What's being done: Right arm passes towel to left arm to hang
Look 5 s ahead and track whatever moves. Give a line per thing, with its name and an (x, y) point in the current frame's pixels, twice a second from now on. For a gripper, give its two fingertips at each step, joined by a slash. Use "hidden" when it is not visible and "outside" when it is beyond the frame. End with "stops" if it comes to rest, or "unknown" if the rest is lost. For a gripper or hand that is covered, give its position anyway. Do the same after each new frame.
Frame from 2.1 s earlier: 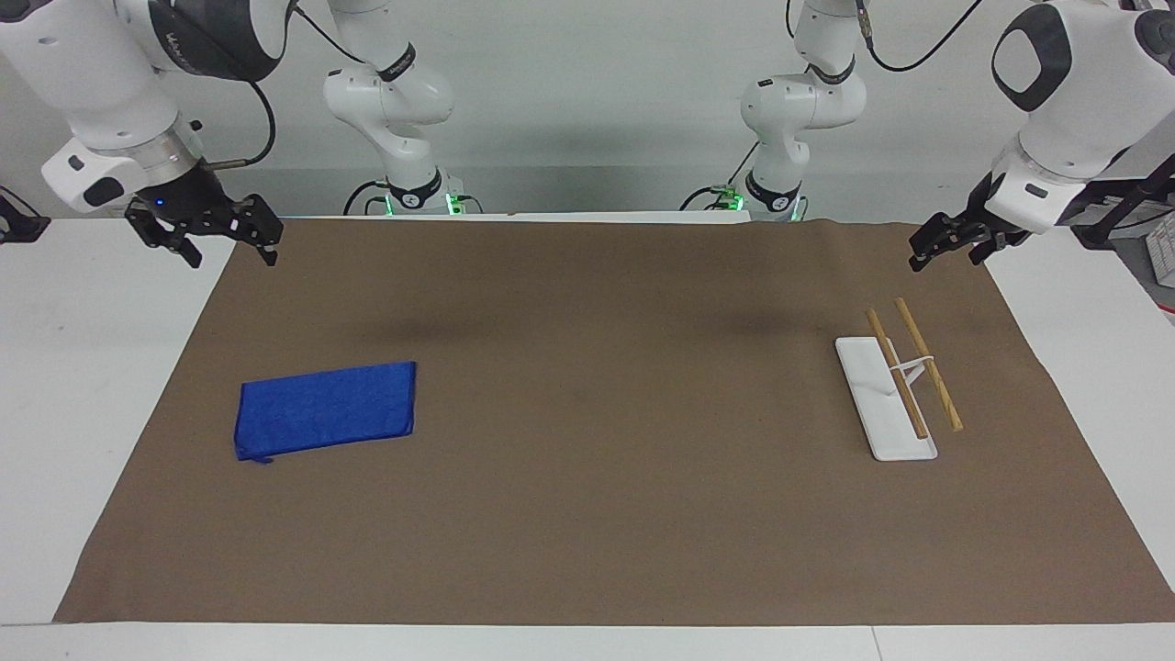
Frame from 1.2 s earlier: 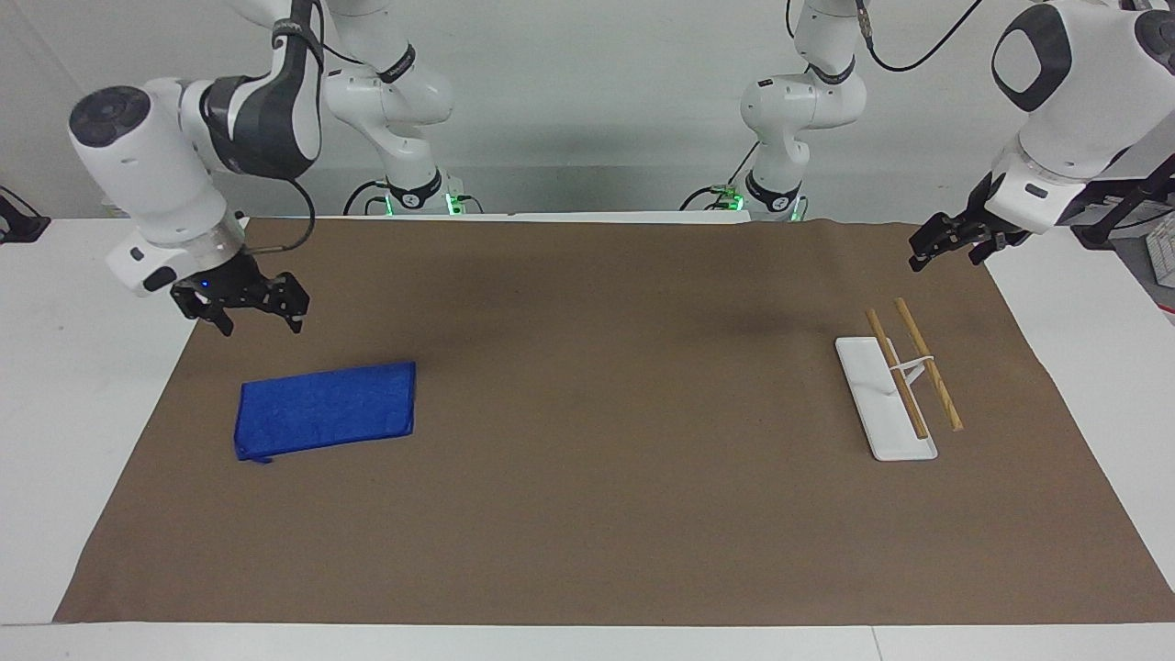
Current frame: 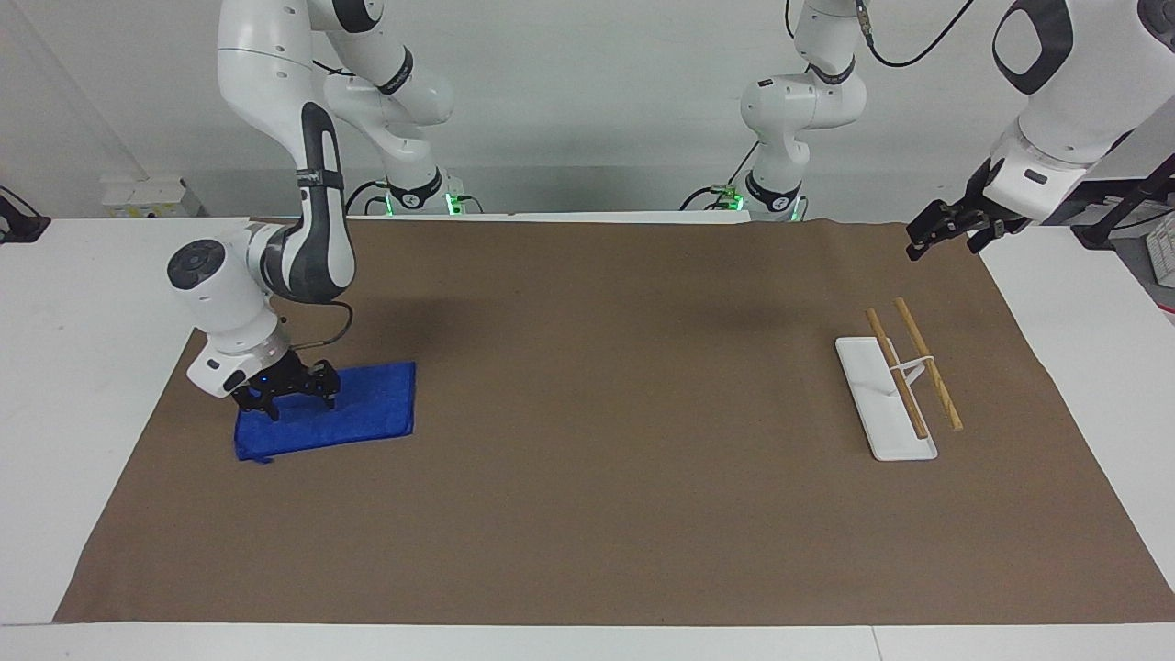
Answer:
blue towel: (327, 409) (327, 409) (326, 409) (331, 408) (367, 387) (486, 342) (647, 305) (732, 301) stops
robot's left gripper: (916, 255)/(972, 248) (915, 256)/(971, 248) (915, 256)/(971, 248) (915, 256)/(971, 248) (916, 263)/(963, 251) (896, 282)/(927, 260) (846, 301)/(835, 263) (836, 312)/(810, 271) (816, 334)/(788, 293) (781, 349)/(759, 305) (758, 340)/(747, 313)
robot's right gripper: (278, 417)/(329, 406) (285, 419)/(332, 408) (291, 418)/(333, 408) (310, 415)/(313, 415) (340, 382)/(343, 382) (477, 319)/(479, 321) (645, 290)/(646, 292) (710, 279)/(711, 282) stops

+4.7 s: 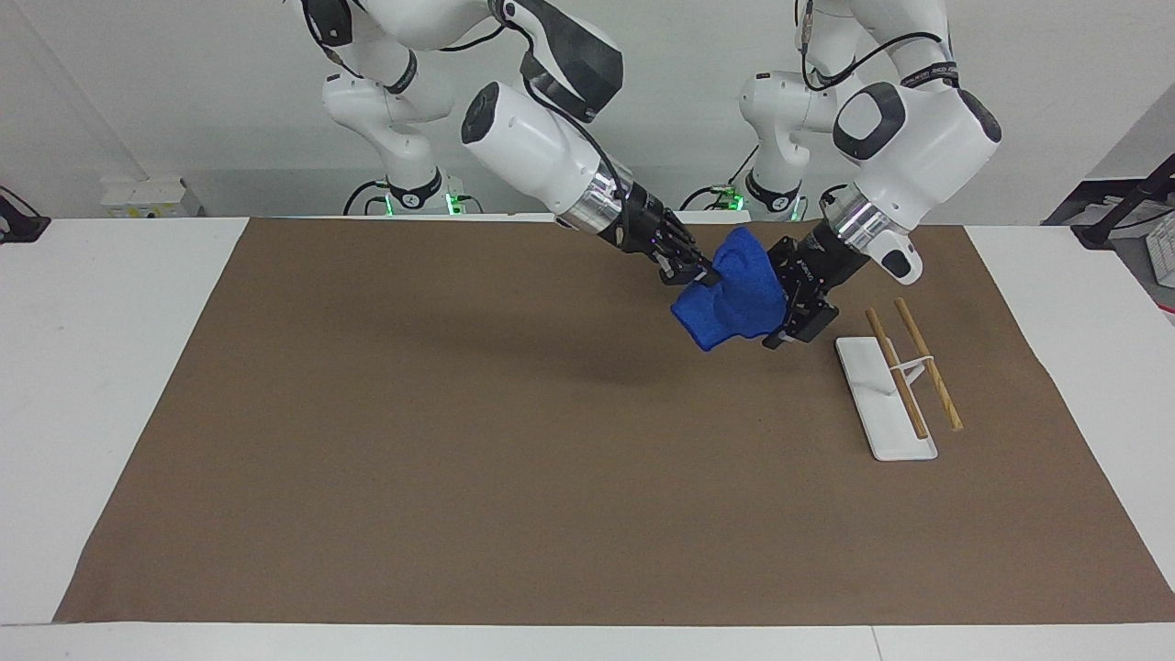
blue towel: (732, 296) (732, 296) (732, 297) (734, 302) (763, 343) (808, 368) (868, 369) (906, 371) (926, 368) stops
robot's left gripper: (770, 346)/(750, 304) (753, 332)/(749, 320) (755, 326)/(755, 325) (759, 326)/(759, 325) (788, 338)/(788, 337) (820, 347)/(819, 346) (906, 360)/(905, 359) (949, 356)/(948, 356) (982, 355)/(980, 354) (997, 353)/(996, 352) (995, 351)/(994, 351)
robot's right gripper: (714, 277)/(714, 279) (714, 277)/(714, 279) (714, 277)/(714, 279) (710, 266)/(716, 288) (702, 252)/(713, 295) (655, 270)/(691, 294) (483, 302)/(540, 306) (303, 281)/(366, 282) (262, 280)/(328, 280) stops

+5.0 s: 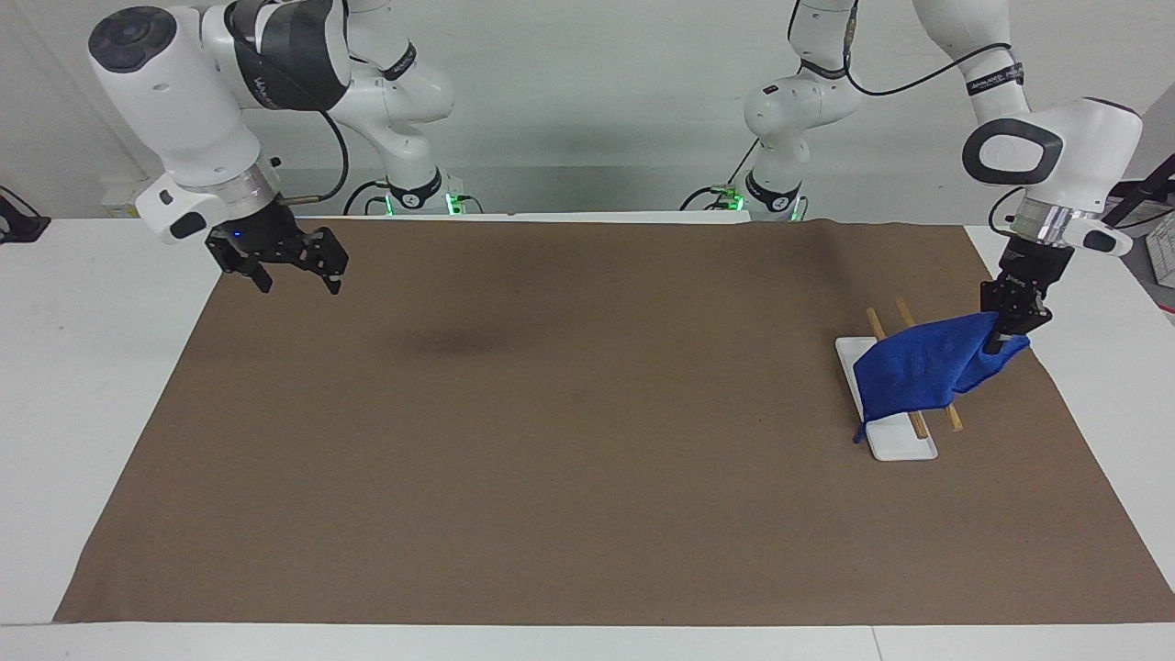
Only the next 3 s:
blue towel: (929, 365) (923, 368) (903, 380) stops
robot's left gripper: (994, 351)/(993, 350) (994, 352)/(989, 347) (1056, 359)/(1020, 337) (1073, 357)/(1061, 326) (961, 301)/(996, 273) (899, 247)/(952, 234) unknown

